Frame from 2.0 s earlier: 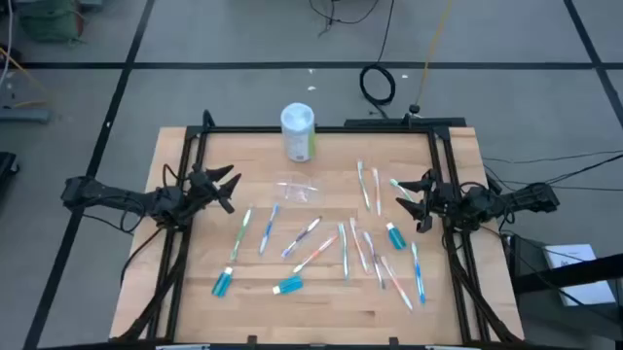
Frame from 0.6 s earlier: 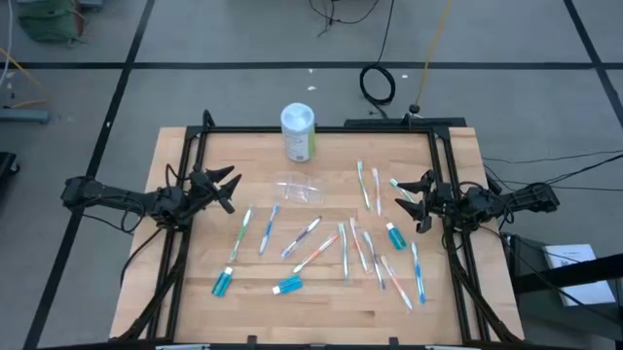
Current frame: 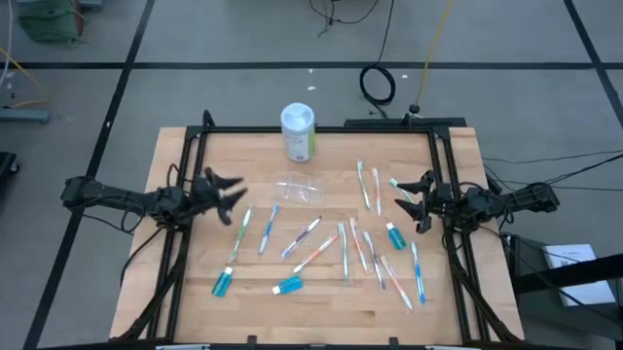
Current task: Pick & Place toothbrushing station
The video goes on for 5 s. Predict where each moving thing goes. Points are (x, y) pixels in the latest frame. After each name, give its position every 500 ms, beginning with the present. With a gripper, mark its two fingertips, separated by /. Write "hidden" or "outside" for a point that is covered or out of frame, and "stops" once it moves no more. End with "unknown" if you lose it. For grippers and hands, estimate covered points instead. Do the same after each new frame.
blue toothbrush: (269, 228) (269, 228) (269, 228) (269, 228) (269, 228) (269, 228) (268, 228) (266, 228) (280, 183) (283, 151) (282, 164)
robot's left gripper: (246, 183)/(249, 193) (249, 195)/(250, 207) (260, 195)/(260, 208) (265, 205)/(269, 215) (252, 225)/(254, 236) (268, 213)/(276, 219) (271, 214)/(275, 217) (277, 211)/(277, 211) (282, 172)/(282, 172) (285, 141)/(285, 141) (283, 155)/(283, 155)
robot's right gripper: (393, 202)/(395, 189) (387, 206)/(389, 193) (370, 213)/(371, 198) (353, 219)/(355, 205) stops

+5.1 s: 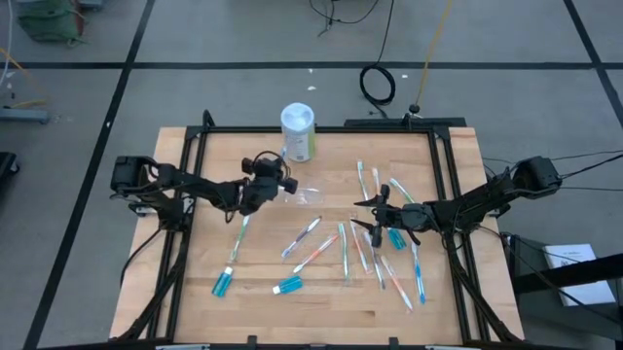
blue toothbrush: (282, 167) (282, 173) (284, 179) stops
teal and white toothbrush: (363, 186) (363, 186) (363, 186) (363, 186) (363, 186) (363, 186) (363, 186) (364, 186) (349, 165) (321, 156) (308, 160)
pink toothbrush: (377, 192) (377, 192) (377, 192) (377, 192) (377, 192) (377, 192) (377, 192) (386, 189) (391, 189) stops
robot's left gripper: (281, 158)/(282, 159) (279, 164)/(281, 166) (278, 165)/(286, 169) (278, 164)/(285, 169) (281, 182)/(287, 189) (270, 187)/(276, 194) (263, 179)/(269, 186) (263, 172)/(269, 179) (263, 169)/(269, 176) stops
robot's right gripper: (351, 219)/(354, 204) (351, 219)/(354, 204) (351, 219)/(354, 204) (351, 219)/(354, 204) (351, 216)/(354, 203) (355, 190)/(362, 180) (353, 179)/(362, 171) (355, 182)/(358, 179) (342, 148)/(342, 147) (315, 148)/(316, 147) (304, 146)/(304, 146)

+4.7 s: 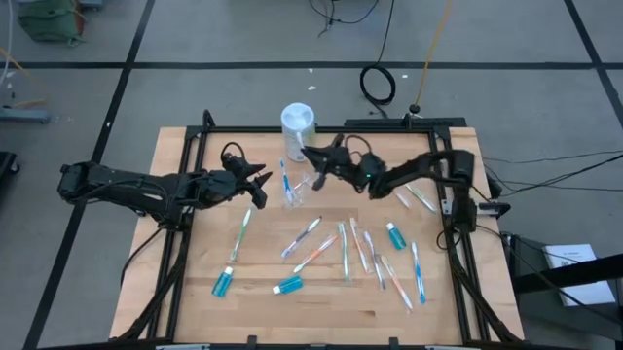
teal and white toothbrush: (308, 157) (308, 162) (306, 165) (304, 168) stops
green toothbrush: (240, 234) (240, 234) (240, 234) (240, 234) (240, 234) (240, 234) (245, 235) (251, 236) (258, 237) (267, 238) (276, 232)
robot's left gripper: (266, 165)/(272, 172) (266, 171)/(272, 178) (268, 178)/(273, 186) (260, 202)/(265, 208) (245, 225)/(243, 235) (239, 232)/(231, 237) (230, 235)/(223, 238) (248, 245)/(243, 248) (266, 240)/(262, 249) (270, 247)/(265, 255) (283, 238)/(282, 239)
robot's right gripper: (302, 148)/(303, 147) (302, 154)/(303, 152) (306, 162)/(309, 159) (323, 170)/(328, 163) (335, 178)/(341, 170) (336, 179)/(341, 171) (332, 186)/(337, 178) (331, 192)/(334, 184) stops

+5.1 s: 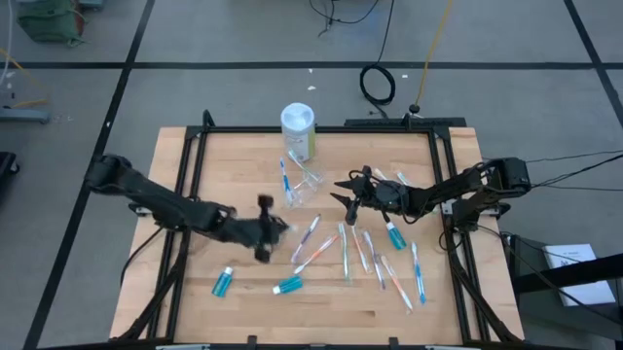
green toothbrush: (277, 230) (281, 187) (285, 182) stops
small blue mouthwash bottle: (288, 285) (288, 285) (288, 285) (288, 285) (288, 285) (288, 285) (288, 285) (289, 287) (290, 290) (295, 279) (301, 225)
robot's left gripper: (289, 224)/(289, 224) (296, 175)/(296, 175) (289, 172)/(290, 173) (279, 175)/(284, 179) (279, 177)/(289, 186) (286, 211)/(290, 222) (288, 254)/(290, 264) (283, 286)/(284, 296) (281, 291)/(283, 302) (283, 289)/(283, 294) (292, 220)/(291, 226)
robot's right gripper: (331, 193)/(334, 184) (331, 192)/(334, 184) (331, 193)/(335, 185) (331, 196)/(335, 188) (332, 205)/(336, 195) (331, 215)/(335, 203) (331, 213)/(334, 200) (330, 206)/(333, 193) stops

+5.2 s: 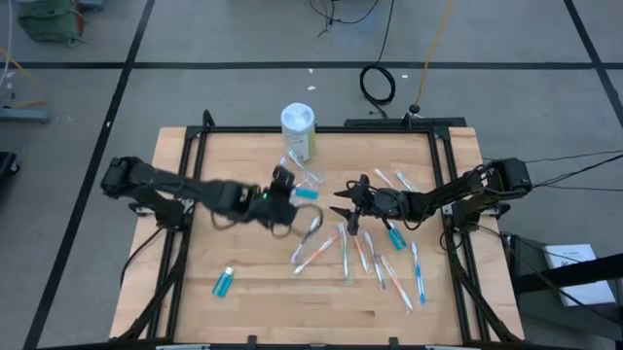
small blue mouthwash bottle: (304, 193) (299, 179) hidden (296, 184) stops
pink toothbrush: (392, 189) (392, 189) (392, 189) (392, 189) (392, 189) (392, 189) (392, 189) (388, 191) (377, 182) (359, 170) (352, 162)
robot's left gripper: (294, 186)/(292, 191) (291, 171)/(287, 174) (292, 172)/(285, 176) (300, 171)/(290, 181) (283, 159)/(284, 177) (271, 157)/(274, 174) (281, 171)/(283, 186) (282, 169)/(286, 183) (283, 163)/(289, 176) (290, 149)/(295, 161) (290, 148)/(295, 160)
robot's right gripper: (330, 207)/(334, 195) (330, 211)/(333, 199) (330, 211)/(334, 199) (330, 211)/(333, 199) (350, 199)/(356, 188) (375, 182)/(383, 173) (381, 186)/(388, 180) (382, 187)/(382, 186) (369, 174)/(369, 174) (352, 162)/(352, 162) (346, 150)/(346, 149)

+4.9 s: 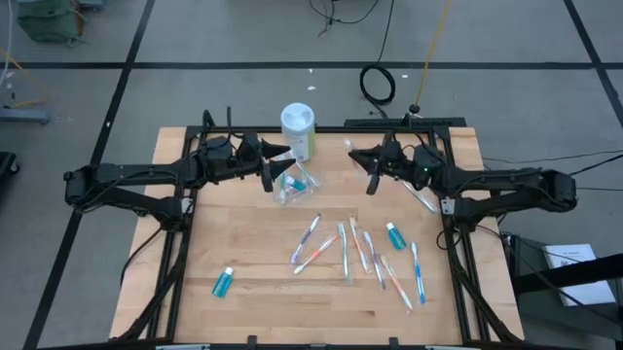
pink toothbrush: (356, 162) (334, 159) (313, 161) (311, 165) stops
purple toothbrush: (306, 239) (306, 239) (306, 239) (306, 239) (306, 239) (306, 239) (306, 239) (306, 239) (305, 239) (300, 236) (293, 212)
robot's left gripper: (290, 148)/(295, 160) (290, 148)/(295, 161) (290, 153)/(295, 166) (292, 164)/(296, 178) (292, 196)/(293, 210) (292, 222)/(295, 236) (302, 238)/(297, 246) (302, 243)/(294, 244) (300, 246)/(294, 245) (297, 246)/(296, 246) (298, 208)/(298, 208)
robot's right gripper: (349, 151)/(350, 151) (329, 149)/(329, 149) (311, 152)/(311, 151) (311, 160)/(312, 159) (311, 163)/(316, 156) (322, 172)/(327, 161) (326, 177)/(331, 166) (331, 181)/(336, 171) (335, 188)/(339, 179) stops

